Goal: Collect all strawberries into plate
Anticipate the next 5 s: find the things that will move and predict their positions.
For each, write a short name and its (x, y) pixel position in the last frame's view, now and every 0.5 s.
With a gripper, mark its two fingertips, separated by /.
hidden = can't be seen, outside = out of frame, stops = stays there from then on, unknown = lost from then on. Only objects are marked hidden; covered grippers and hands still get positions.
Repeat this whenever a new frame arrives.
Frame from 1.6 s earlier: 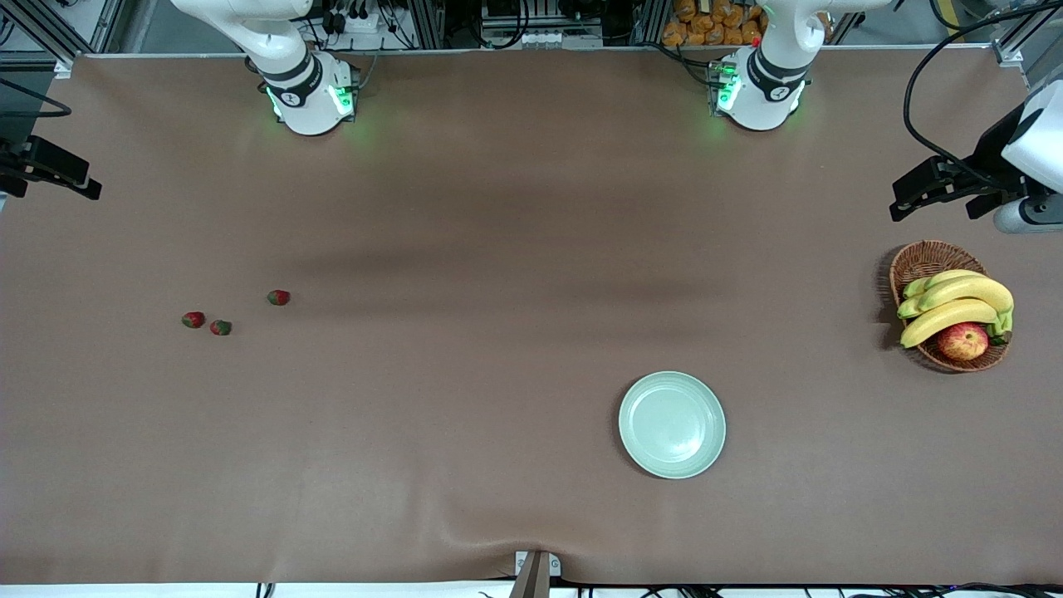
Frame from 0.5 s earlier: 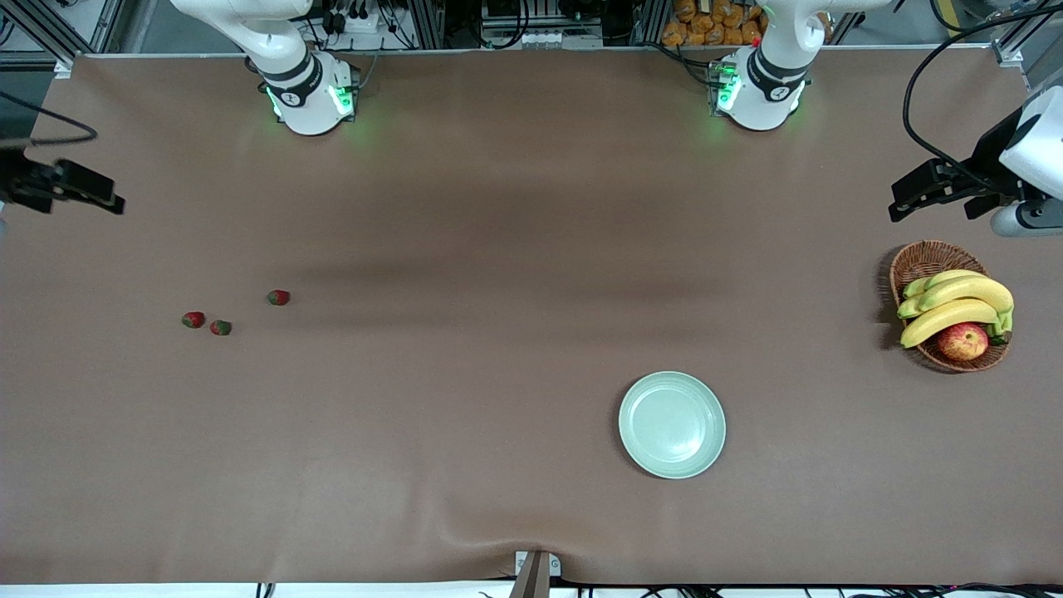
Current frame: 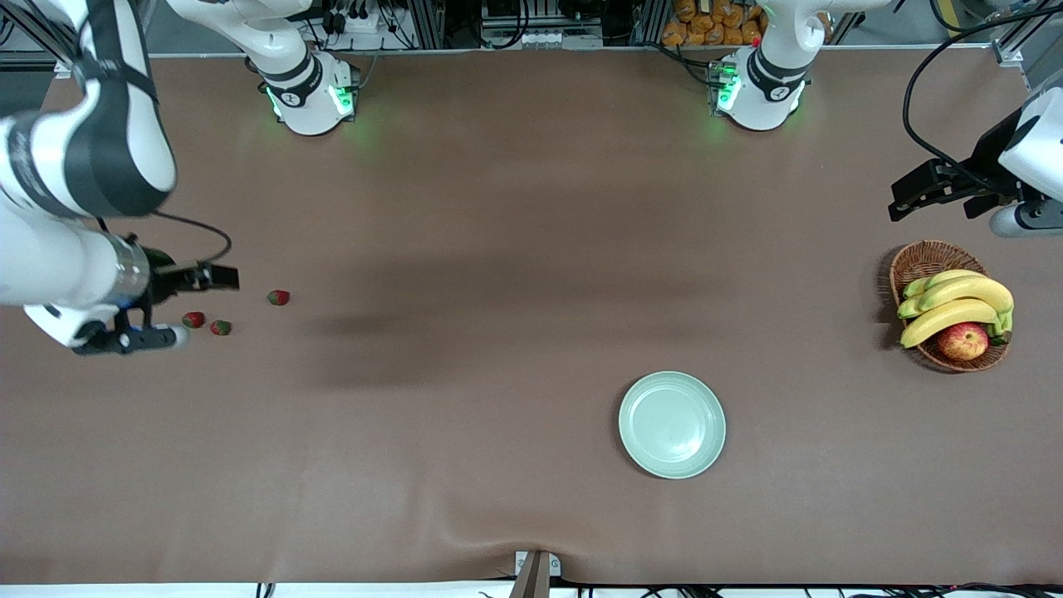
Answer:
robot's right gripper: (177, 287)/(233, 282) (161, 306)/(214, 300) (163, 306)/(211, 296) (175, 329)/(220, 314) (186, 344)/(225, 322) (193, 343)/(228, 316) (194, 341)/(229, 315) (205, 336)/(227, 320) (209, 335)/(221, 326) (224, 341)/(236, 330) (328, 342)/(337, 329)

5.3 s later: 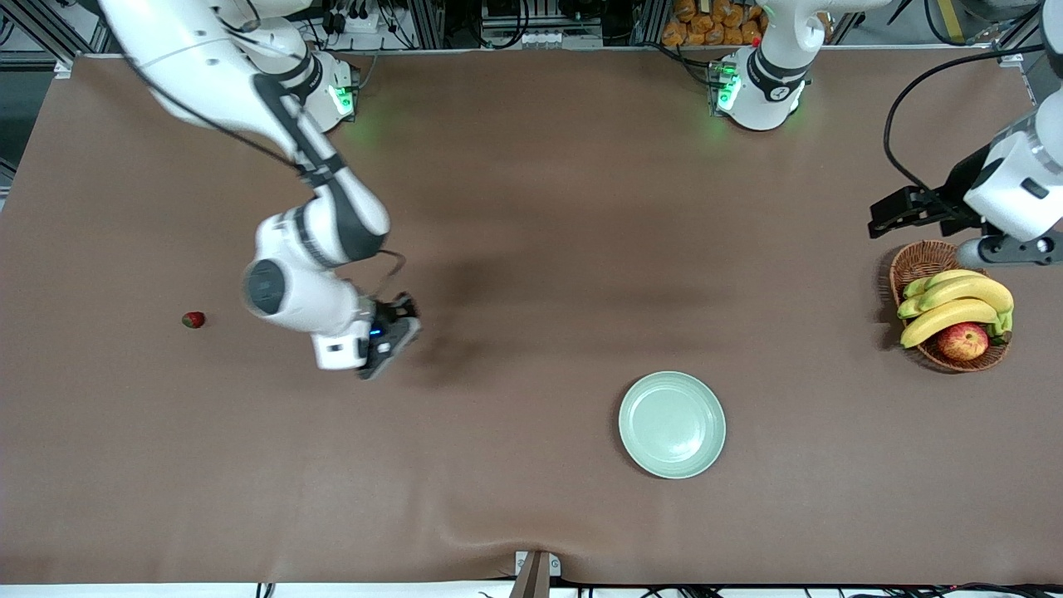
strawberry: hidden (279, 297) (279, 297) (279, 297) (279, 297) (279, 297) (279, 297) (279, 297) (279, 297) hidden (269, 319)
robot's left gripper: (872, 234)/(938, 231) (833, 250)/(896, 248) (800, 269)/(860, 268) (761, 283)/(820, 282) (707, 307)/(763, 306) (638, 327)/(690, 326) (591, 320)/(640, 323) (558, 321)/(603, 324) (547, 318)/(590, 318) (547, 314)/(581, 313) (547, 311)/(578, 311)
robot's right gripper: (408, 339)/(418, 327) (506, 306)/(519, 298) (561, 301)/(574, 294) (530, 335)/(566, 319) (419, 356)/(461, 343) (337, 321)/(378, 312) (267, 301)/(308, 294) (260, 296)/(299, 286) (259, 299)/(297, 291) (268, 301)/(288, 296) (265, 313)/(278, 308)

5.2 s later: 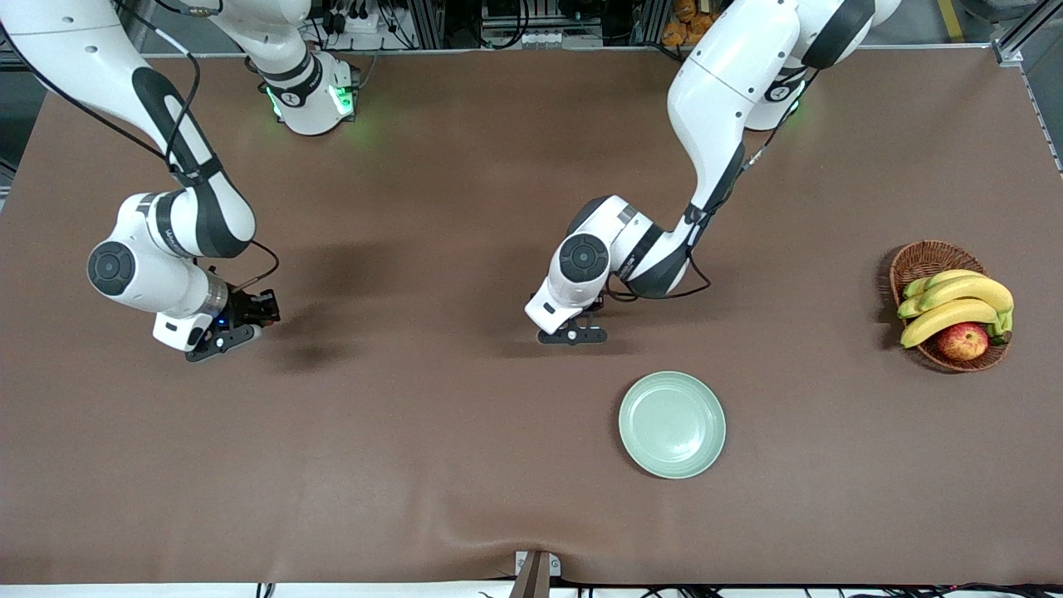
strawberry: (269, 319) (351, 322) (386, 324) (489, 322) (532, 333) (573, 343) (534, 346) (512, 348) (509, 349) (508, 349) hidden
robot's left gripper: (550, 311)/(572, 311) (554, 315)/(569, 315) (597, 347)/(613, 347) (666, 382)/(683, 383) (662, 398)/(678, 400) (652, 399)/(684, 404) (634, 401)/(680, 405) (576, 386)/(623, 392) (534, 381)/(581, 391) (490, 364)/(534, 380) (478, 351)/(519, 371)
robot's right gripper: (262, 323)/(276, 317) (341, 330)/(354, 321) (378, 332)/(391, 322) (481, 329)/(493, 318) (570, 327)/(582, 317) (574, 343)/(598, 327) (499, 388)/(542, 368) (366, 363)/(410, 353) (251, 346)/(296, 339) (194, 322)/(235, 317) (158, 320)/(200, 318)

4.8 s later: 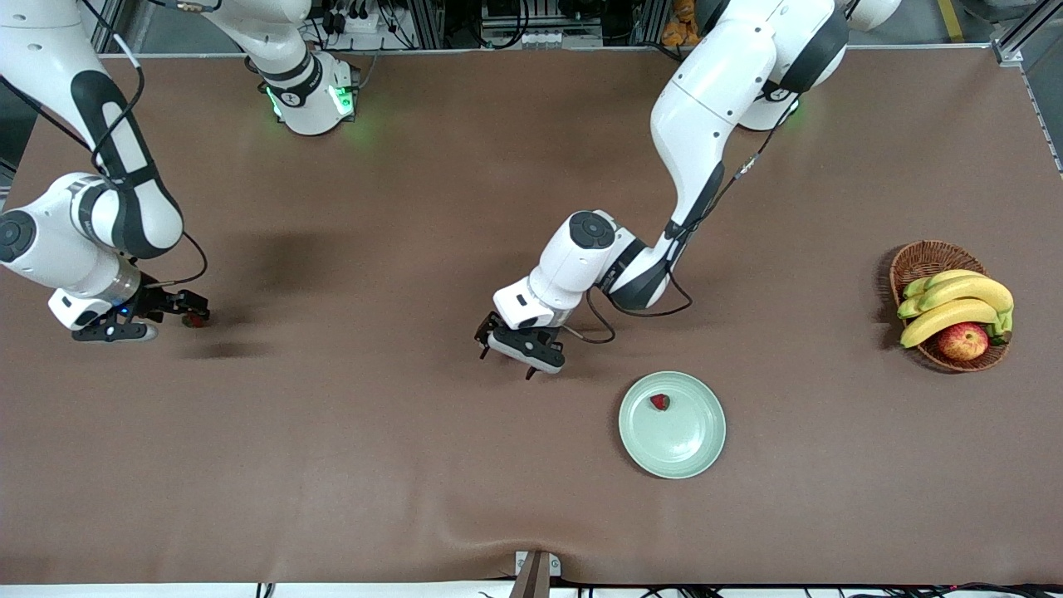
strawberry: (193, 319) (193, 319) (193, 319) (193, 319) (193, 319) (182, 338) (234, 349) (344, 339) (433, 324) (474, 340) (516, 356)
robot's left gripper: (482, 357)/(524, 375) (475, 344)/(511, 362) (486, 348)/(517, 364) (488, 347)/(514, 360) (495, 351)/(509, 358) (495, 348)/(509, 355) (523, 366)/(537, 372) (594, 403)/(609, 410) (656, 427)/(671, 434) (678, 431)/(698, 441) (665, 422)/(709, 445)
robot's right gripper: (163, 318)/(205, 315) (165, 320)/(205, 319) (169, 316)/(208, 315) (174, 315)/(213, 314) (183, 315)/(204, 314) (173, 334)/(187, 331) (226, 352)/(240, 345) (335, 338)/(347, 330) (441, 328)/(452, 318) (522, 321)/(533, 313) (495, 347)/(526, 324)

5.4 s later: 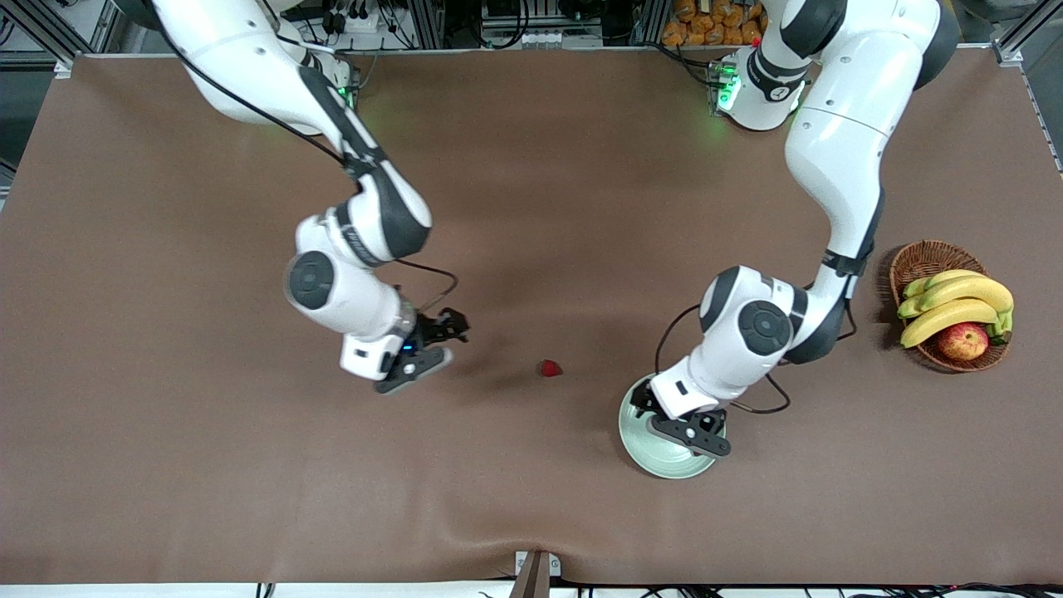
robot's left gripper: (639, 416)/(685, 434) (574, 391)/(620, 405) (554, 386)/(599, 399) (530, 364)/(570, 378) (538, 368)/(574, 380) (541, 370)/(569, 380) (543, 372)/(560, 377) (544, 376)/(561, 382) (593, 399)/(612, 405) (660, 424)/(679, 431) (662, 424)/(693, 437)
robot's right gripper: (422, 361)/(463, 338) (289, 343)/(338, 325) (158, 286)/(217, 273) (88, 228)/(149, 225) (80, 213)/(141, 213) (69, 210)/(130, 212) (70, 212)/(132, 212) (55, 204)/(120, 201) (53, 203)/(118, 201) stops

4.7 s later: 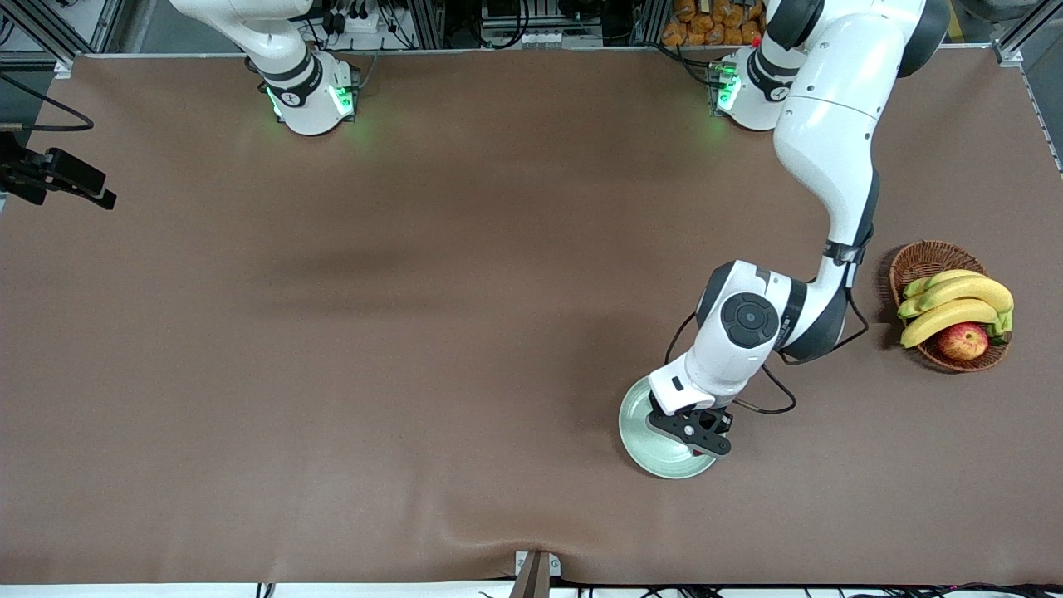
robot's left gripper: (666, 425)/(685, 433) (658, 422)/(700, 439) (679, 431)/(728, 449) (725, 448)/(777, 461) (775, 440)/(830, 448) (835, 386)/(896, 386) (876, 292)/(943, 281) (901, 209)/(974, 196) (907, 196)/(978, 183) (917, 206)/(988, 192) (924, 208)/(997, 199)

